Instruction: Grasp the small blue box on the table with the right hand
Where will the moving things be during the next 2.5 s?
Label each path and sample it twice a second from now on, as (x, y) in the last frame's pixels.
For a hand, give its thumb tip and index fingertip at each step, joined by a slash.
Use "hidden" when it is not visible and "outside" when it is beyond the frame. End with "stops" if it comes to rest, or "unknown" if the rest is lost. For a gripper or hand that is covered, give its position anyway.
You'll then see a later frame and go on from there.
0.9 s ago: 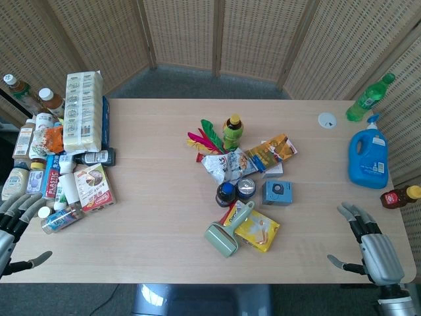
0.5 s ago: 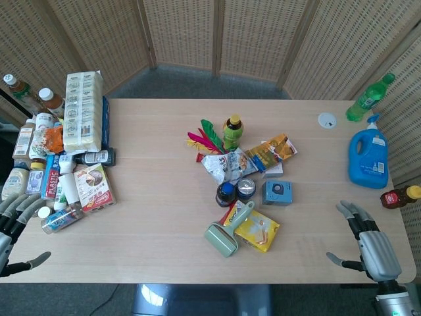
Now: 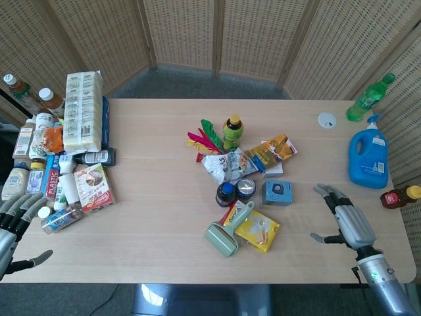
small blue box: (277, 193) (277, 193) (277, 193) (276, 192) (277, 188) (292, 184)
orange snack bag: (270, 153) (270, 153) (270, 153) (270, 151) (270, 150) (279, 151)
left robot hand: (53, 251)/(47, 198) (51, 247)/(45, 194) (49, 244)/(42, 192) stops
right robot hand: (310, 234)/(313, 188) (287, 217)/(284, 174) (278, 206)/(274, 167) (275, 202)/(272, 165) (274, 199)/(274, 167) (289, 196)/(291, 167)

